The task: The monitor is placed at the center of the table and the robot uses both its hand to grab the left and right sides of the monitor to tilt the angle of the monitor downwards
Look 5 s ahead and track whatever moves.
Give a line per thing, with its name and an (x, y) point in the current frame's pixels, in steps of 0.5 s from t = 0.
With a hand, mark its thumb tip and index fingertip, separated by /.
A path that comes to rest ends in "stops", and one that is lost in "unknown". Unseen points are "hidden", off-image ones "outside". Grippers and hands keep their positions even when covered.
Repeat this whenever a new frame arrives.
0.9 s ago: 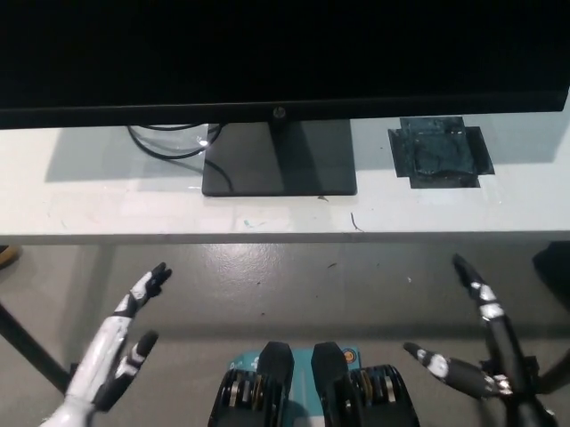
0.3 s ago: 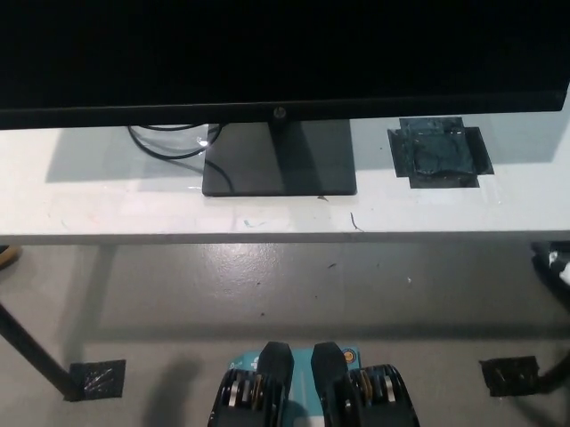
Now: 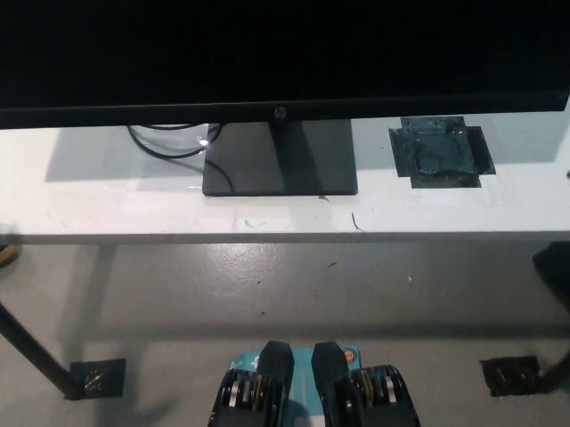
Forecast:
black HP monitor: (278, 71) (277, 71) (270, 71) (266, 70) (263, 70) (270, 70) (275, 69) stops
left robot hand: outside outside outside outside outside outside outside outside (11, 83)/(0, 39) (23, 76)/(0, 31) (16, 84)/(0, 31)
right robot hand: (567, 174)/(568, 129) (561, 115)/(568, 69) (546, 86)/(568, 41) (550, 54)/(564, 9) (556, 37)/(559, 3) (547, 22)/(568, 1) (555, 12)/(568, 1) (525, 32)/(568, 7) (530, 75)/(568, 40) (550, 89)/(568, 43) (554, 93)/(568, 43)

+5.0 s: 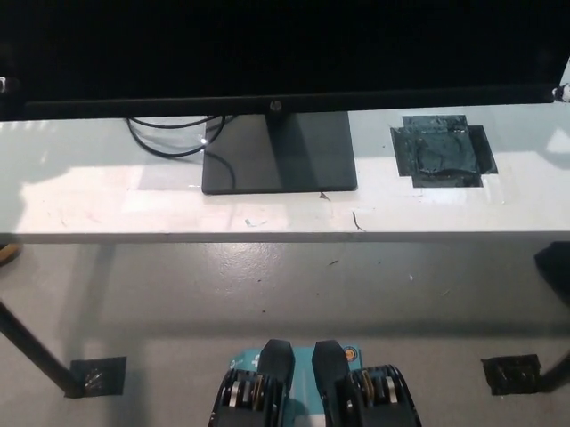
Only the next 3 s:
left robot hand: (16, 84)/(0, 31) (14, 87)/(0, 34) (16, 90)/(0, 36) (18, 93)/(0, 37) (26, 106)/(0, 54) (25, 179)/(0, 129) (82, 277)/(64, 213)
right robot hand: (554, 93)/(568, 43) (537, 83)/(562, 40) (530, 81)/(560, 32) (527, 80)/(558, 29) (531, 104)/(564, 33) (561, 176)/(568, 99) (486, 282)/(522, 187)

